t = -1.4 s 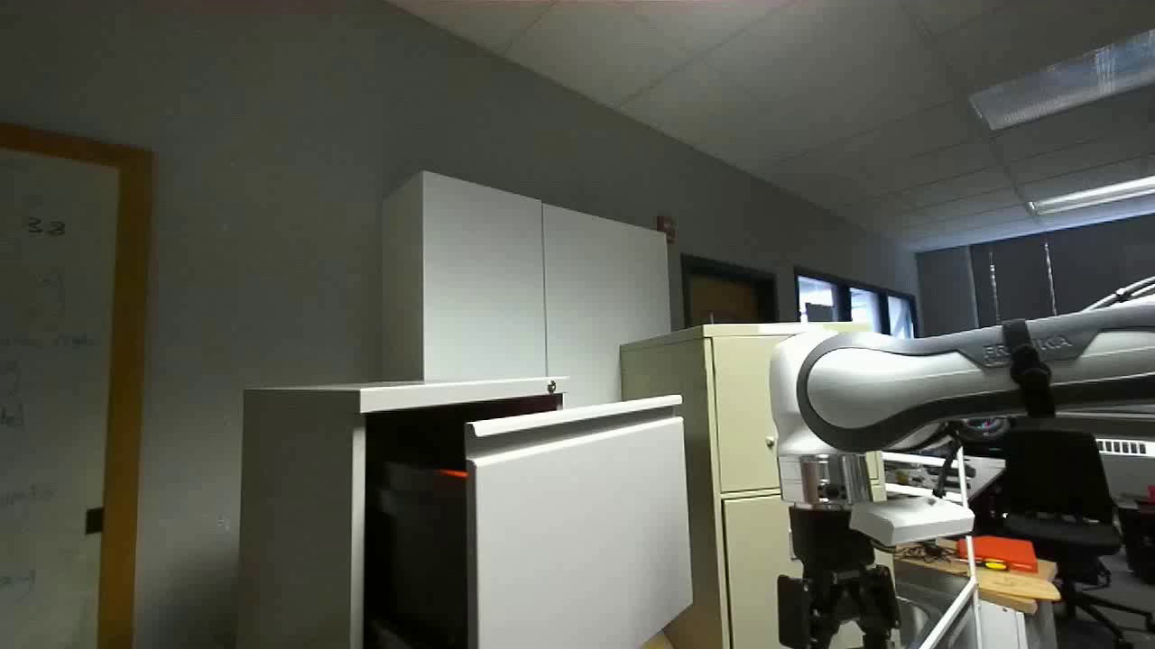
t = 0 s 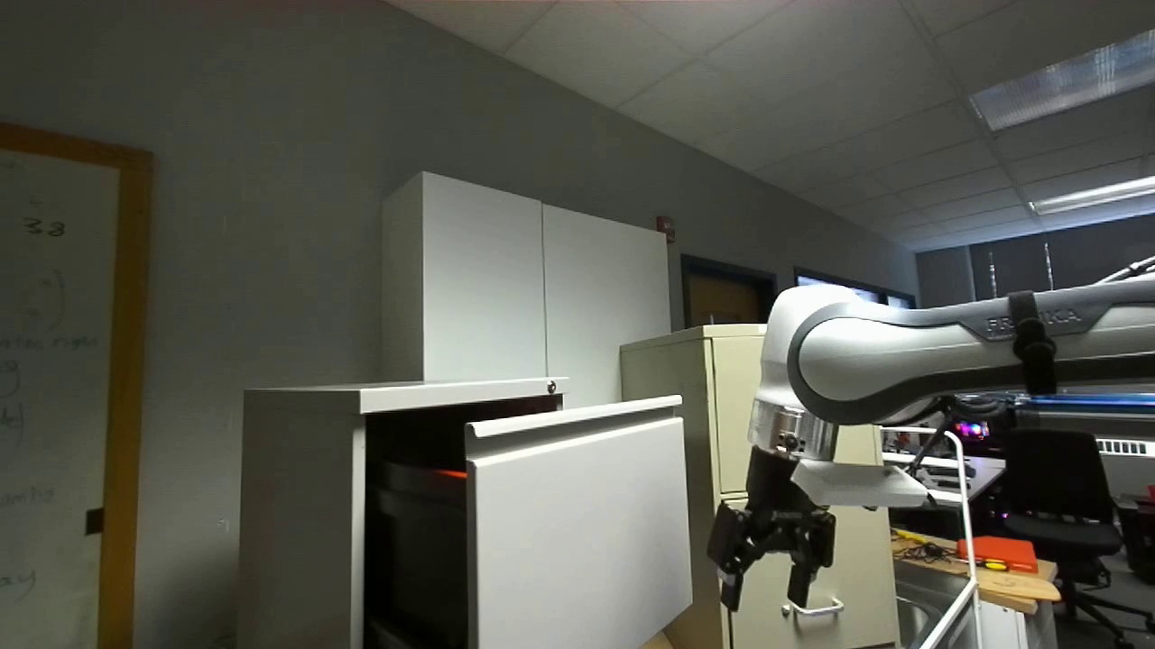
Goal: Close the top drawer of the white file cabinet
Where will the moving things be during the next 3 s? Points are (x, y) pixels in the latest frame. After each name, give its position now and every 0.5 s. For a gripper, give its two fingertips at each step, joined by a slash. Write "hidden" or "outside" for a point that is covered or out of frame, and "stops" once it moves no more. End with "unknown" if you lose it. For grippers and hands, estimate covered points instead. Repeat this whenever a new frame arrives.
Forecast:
white file cabinet drawer: (541, 532) (541, 532) (540, 532) (535, 531) (522, 529) (502, 527) (482, 522)
gripper: (795, 601)/(732, 604) (692, 507)/(657, 499) (638, 425)/(637, 425) (628, 422)/(627, 422) (602, 424)/(601, 423) (565, 423)/(564, 423) (535, 421)/(535, 421)

